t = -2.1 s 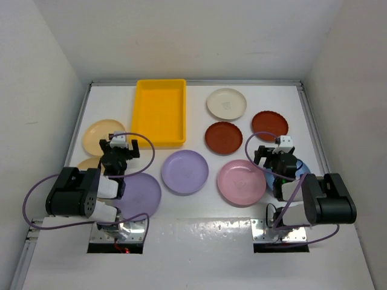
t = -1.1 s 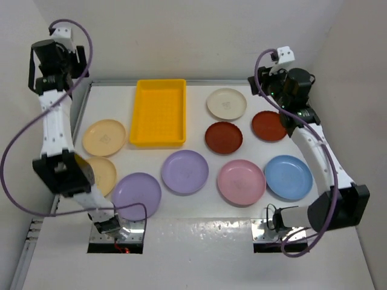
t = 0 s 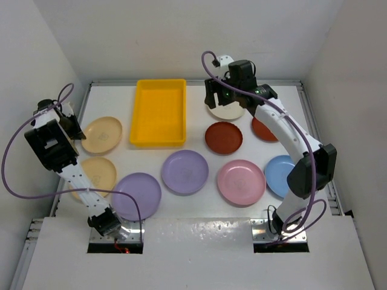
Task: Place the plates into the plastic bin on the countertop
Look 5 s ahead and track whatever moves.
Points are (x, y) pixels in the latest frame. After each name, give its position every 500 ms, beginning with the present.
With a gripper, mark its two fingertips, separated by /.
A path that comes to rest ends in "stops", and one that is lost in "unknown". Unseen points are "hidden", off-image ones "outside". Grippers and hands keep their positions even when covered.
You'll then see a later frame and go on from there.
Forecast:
tan plate: (102, 135) (86, 98) (112, 90) (139, 104) (159, 114) stops
tan plate: (93, 179) (93, 179) (93, 179) (93, 179) (93, 179) (93, 179) (94, 175) (103, 145) (121, 90) (158, 108) (158, 112)
robot's left gripper: (85, 138)/(85, 137) (67, 100)/(67, 100) (138, 83)/(138, 83) (140, 102)/(141, 102) (117, 79)/(135, 83) (69, 171)/(86, 168) (74, 177)/(77, 176) (65, 151)/(65, 151) (100, 89)/(100, 89) (139, 104)/(139, 104) (137, 106)/(145, 107)
robot's right gripper: (207, 100)/(221, 95) (209, 106)/(224, 100) (214, 111)/(229, 104) (217, 113)/(233, 107) (217, 113)/(234, 106) (205, 117)/(220, 109) (199, 118)/(214, 110) (202, 118)/(217, 109) (206, 121)/(222, 113) (212, 123)/(228, 116) (214, 122)/(231, 116)

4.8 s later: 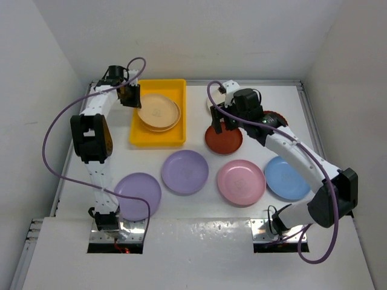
cream plate: (227, 104) (227, 104) (227, 104) (225, 103) (207, 104) (168, 110) (160, 113) stops
purple plate: (136, 196) (136, 196) (136, 196) (136, 196) (136, 196) (136, 196) (136, 196) (136, 196) (136, 196) (134, 194) (144, 171)
robot's left gripper: (137, 106)/(141, 106) (136, 104)/(144, 105) (125, 98)/(135, 100) (111, 109)/(121, 110) (102, 110)/(113, 111) (97, 111)/(108, 111) (98, 112)/(108, 112) (103, 120)/(114, 122) (119, 163)/(126, 171) (124, 178)/(126, 180) (134, 153)/(134, 153)
robot's right gripper: (213, 123)/(230, 116) (232, 106)/(248, 108) (241, 106)/(249, 111) (241, 114)/(241, 114) (241, 90)/(241, 90) (183, 101)/(183, 101) (181, 107)/(182, 107) (174, 109)/(182, 108) (178, 107)/(192, 103) (210, 95)/(226, 95) (212, 98)/(228, 98)

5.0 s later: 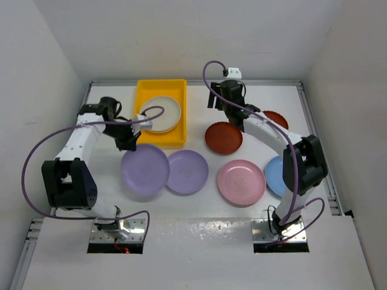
purple plate: (145, 170) (158, 115) (158, 113) stops
purple plate: (185, 172) (185, 172) (185, 172) (185, 172) (185, 172) (185, 172) (182, 176) (155, 110) (155, 103) (158, 108) (160, 112)
robot's left gripper: (136, 149)/(136, 149) (140, 106)/(140, 106) (140, 99)/(140, 99) (137, 105)/(145, 106) (138, 106)/(147, 108) (125, 90)/(136, 92) (120, 94)/(131, 97) (108, 96)/(120, 97) (107, 100)/(119, 101) stops
robot's right gripper: (212, 98)/(228, 98) (215, 99)/(230, 100) (218, 103)/(234, 104) (219, 106)/(235, 107) (203, 148)/(216, 142) (207, 169)/(208, 168) (203, 164)/(203, 164) (178, 104)/(178, 104) (176, 104)/(176, 104) (176, 107)/(179, 108) (171, 108)/(188, 107)

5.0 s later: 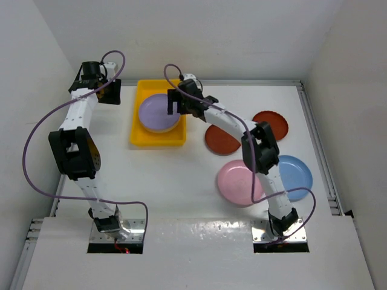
pink plate: (241, 182) (241, 182) (235, 181) (228, 179) (200, 136) (169, 106) (159, 106) (160, 110) stops
blue plate: (288, 178) (288, 178) (288, 178) (288, 178) (288, 178) (288, 178) (288, 178) (288, 178) (288, 178) (288, 178) (295, 163)
dark red scalloped plate: (224, 138) (224, 138) (223, 124) (222, 107) (221, 102) stops
robot's right gripper: (171, 107)/(189, 107) (246, 144)/(260, 144) (249, 164)/(259, 164) (249, 166)/(249, 166) (224, 132)/(224, 132) (188, 105)/(188, 105) (179, 109)/(179, 109) (176, 107)/(185, 108) (262, 113)/(278, 123) (300, 185)/(309, 203) (298, 191)/(298, 191)

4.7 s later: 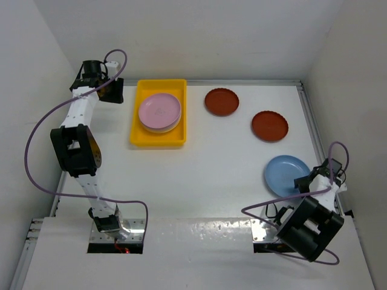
blue plate: (288, 178) (299, 154) (264, 132) (202, 120) (187, 117) (170, 108) (158, 108) stops
robot's left gripper: (111, 98)/(122, 100) (119, 91)/(133, 95) (171, 96)/(180, 104) (169, 102)/(178, 108) (176, 111)/(176, 111) (155, 101)/(155, 101) (140, 104)/(141, 104) (133, 105)/(143, 106) (127, 90)/(138, 92) (130, 94)/(140, 97) (130, 101)/(140, 103)
robot's right gripper: (296, 189)/(302, 202) (307, 186)/(307, 186) (274, 126)/(274, 126) (220, 122)/(220, 122) (215, 118)/(215, 118) (208, 117)/(221, 119) (219, 120)/(233, 122) (240, 116)/(252, 122) (236, 110)/(244, 115) (235, 110)/(239, 114) (234, 112)/(235, 112)

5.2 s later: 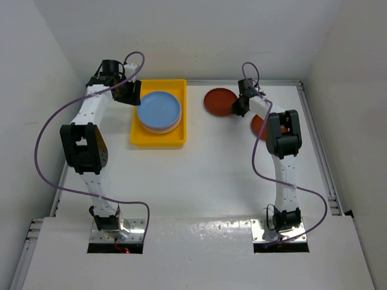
dark red scalloped plate: (221, 102) (182, 87) (165, 94) (161, 106) (158, 111) stops
dark red scalloped plate: (270, 126) (270, 126) (270, 126) (270, 126) (270, 126) (270, 126) (270, 126) (269, 125) (212, 104) (182, 101) (175, 106)
robot's left gripper: (130, 100)/(140, 103) (123, 101)/(134, 103) (114, 105)/(125, 106) (114, 105)/(125, 107) (115, 105)/(126, 106) (120, 91)/(131, 93) (124, 95)/(135, 97) (122, 94)/(133, 97) (143, 89)/(156, 94) (158, 94)/(165, 98) (158, 99)/(158, 99)
robot's right gripper: (235, 112)/(235, 112) (204, 88)/(204, 88) (183, 101)/(183, 101) (178, 108)/(179, 108) (176, 108)/(187, 109) (265, 98)/(271, 101) (277, 136)/(286, 144) (280, 138)/(280, 139) (233, 107)/(233, 107) (200, 102)/(200, 102) (193, 104)/(199, 105)

